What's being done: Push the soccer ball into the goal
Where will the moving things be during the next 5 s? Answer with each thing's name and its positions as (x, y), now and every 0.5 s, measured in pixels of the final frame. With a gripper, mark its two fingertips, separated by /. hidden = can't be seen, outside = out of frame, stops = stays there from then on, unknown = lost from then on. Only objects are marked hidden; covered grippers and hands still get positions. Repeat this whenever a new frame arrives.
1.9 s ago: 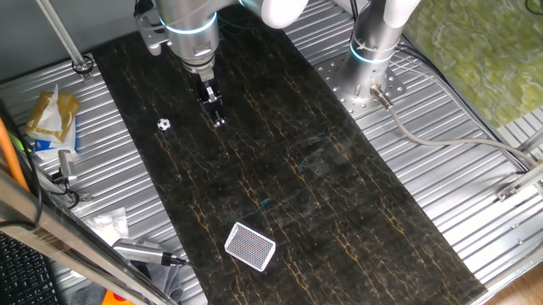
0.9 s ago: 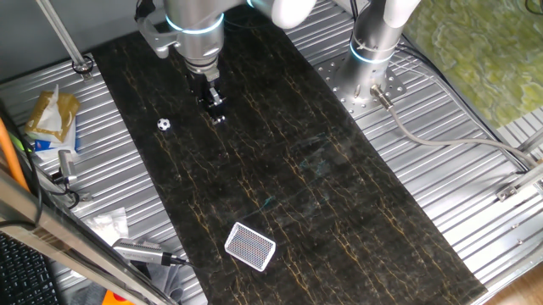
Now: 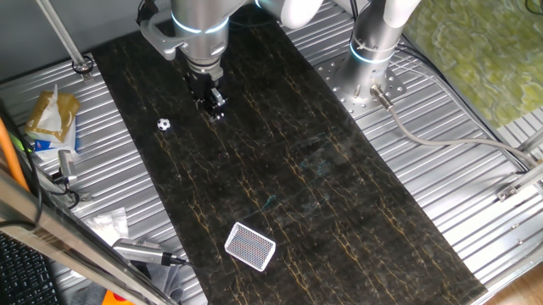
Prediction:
gripper: (211, 118)/(201, 109) (211, 118)/(202, 108) (211, 118)/(201, 108) (211, 118)/(201, 108) (211, 118)/(201, 108) (211, 118)/(201, 109) (210, 118)/(200, 109) (211, 116)/(201, 107) (209, 117)/(199, 107) (206, 119)/(196, 110) (201, 113)/(190, 105)

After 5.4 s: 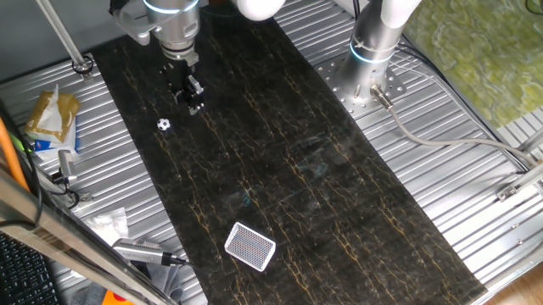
gripper: (191, 112)/(180, 104) (188, 119)/(173, 107) (181, 127)/(165, 115) (179, 131)/(163, 120) (178, 125)/(162, 114) (178, 124)/(162, 113) (177, 124)/(162, 113) (177, 125)/(163, 112) (176, 125)/(164, 111) (176, 125)/(163, 111) (174, 120)/(161, 106)

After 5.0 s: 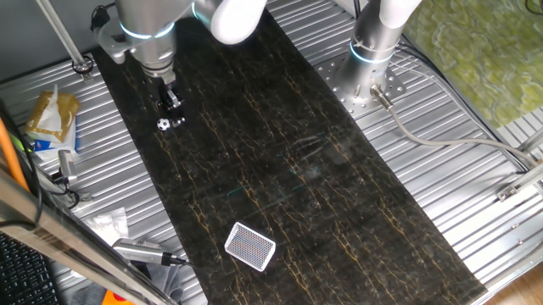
gripper: (175, 124)/(162, 110) (166, 112)/(154, 99) (146, 112)/(132, 100) (141, 112)/(128, 101) (140, 112)/(131, 102) (147, 109)/(140, 101) (152, 112)/(143, 103) (157, 118)/(147, 106) (158, 122)/(148, 110) (161, 129)/(152, 117) (164, 134)/(155, 121)

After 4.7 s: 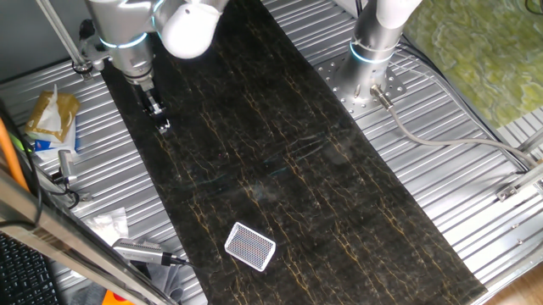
small soccer ball: (164, 125) (164, 125) (168, 125) (171, 123) (171, 123) (171, 123) (171, 123) (171, 123) (172, 126) (179, 145) (187, 167)
gripper: (163, 132)/(154, 119) (165, 136)/(156, 123) (167, 144)/(159, 130) (162, 149)/(154, 135) (159, 132)/(151, 121) (163, 125)/(155, 112) (169, 126)/(161, 113) (174, 129)/(166, 116) (177, 137)/(170, 124) (172, 153)/(167, 139) (168, 154)/(163, 139)

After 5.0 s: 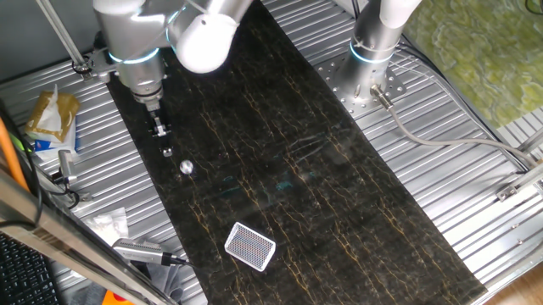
small soccer ball: (187, 167) (191, 183) (191, 194) (180, 196) (176, 201) stops

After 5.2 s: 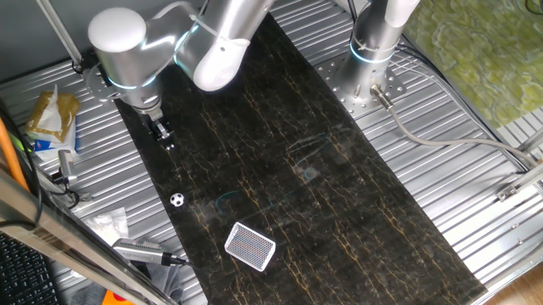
gripper: (167, 148)/(157, 133) (165, 146)/(158, 136) (156, 153)/(150, 142) (155, 157)/(149, 146) (153, 160)/(148, 150) (150, 167)/(147, 156) (150, 170)/(147, 160) (148, 177)/(146, 167) (146, 182)/(145, 171) stops

